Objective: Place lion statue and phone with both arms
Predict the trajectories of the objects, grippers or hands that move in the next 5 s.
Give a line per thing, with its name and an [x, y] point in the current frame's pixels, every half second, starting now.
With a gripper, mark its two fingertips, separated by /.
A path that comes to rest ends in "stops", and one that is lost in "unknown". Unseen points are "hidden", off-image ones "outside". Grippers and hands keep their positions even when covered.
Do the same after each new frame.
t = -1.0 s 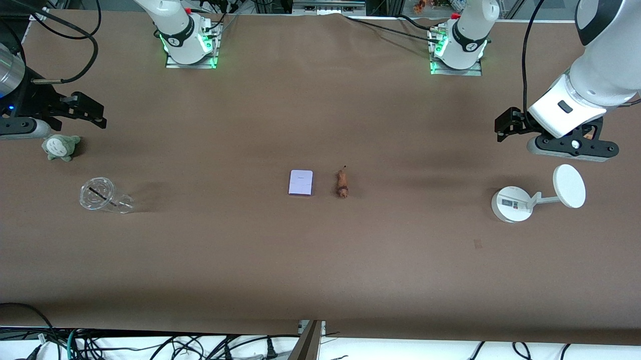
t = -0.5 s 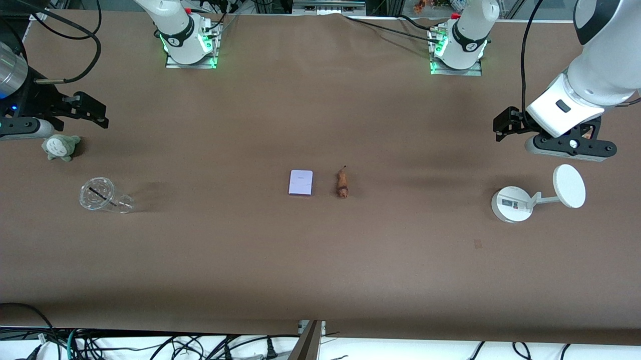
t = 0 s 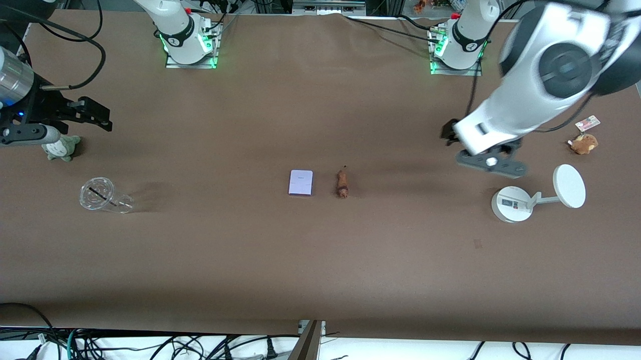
brown lion statue: [343, 183] [343, 183] [343, 183] hidden hidden hidden hidden [451, 201] stops
lavender folded phone: [301, 182] [301, 182] [301, 182] [301, 182] [301, 182] [301, 182] [301, 182] [301, 182] [301, 182] [301, 182] [286, 184]
robot's left gripper: [449, 142]/[486, 151] [379, 161]/[412, 166] [338, 175]/[366, 180] [333, 178]/[352, 182] [351, 186]/[360, 187] [415, 199]/[423, 200] [455, 203]/[464, 204] [448, 200]/[462, 202] [454, 201]/[484, 205] [501, 183]/[543, 185] [526, 158]/[566, 157]
robot's right gripper: [69, 130]/[109, 128] [104, 132]/[143, 129] [168, 149]/[203, 150] [173, 153]/[208, 155] [176, 153]/[211, 155] [210, 163]/[243, 167] [250, 175]/[279, 179] [275, 186]/[302, 190] [284, 188]/[310, 192] [286, 191]/[311, 193] [289, 193]/[311, 194]

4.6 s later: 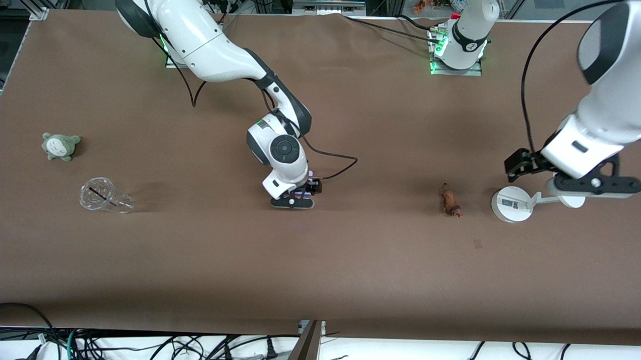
lavender folded phone: [301, 182] [281, 185] [261, 188] [225, 195] [189, 201] [174, 203] [167, 202] [163, 203] [159, 204] stops
robot's left gripper: [512, 178]/[555, 179] [522, 147]/[562, 145] [518, 129]/[557, 127] [508, 120]/[548, 120] [509, 114]/[551, 114] [507, 111]/[549, 111] [509, 111]/[552, 111] [504, 123]/[546, 124] [500, 132]/[541, 133] [496, 141]/[536, 143] [495, 141]/[535, 143]
robot's right gripper: [286, 191]/[312, 192] [288, 194]/[310, 195] [250, 201]/[274, 201] [197, 210]/[223, 208] [173, 217]/[197, 215] [162, 213]/[184, 212] [155, 213]/[177, 212] [145, 215]/[169, 214] [135, 218]/[163, 215] [82, 185]/[118, 182] [58, 149]/[101, 144]

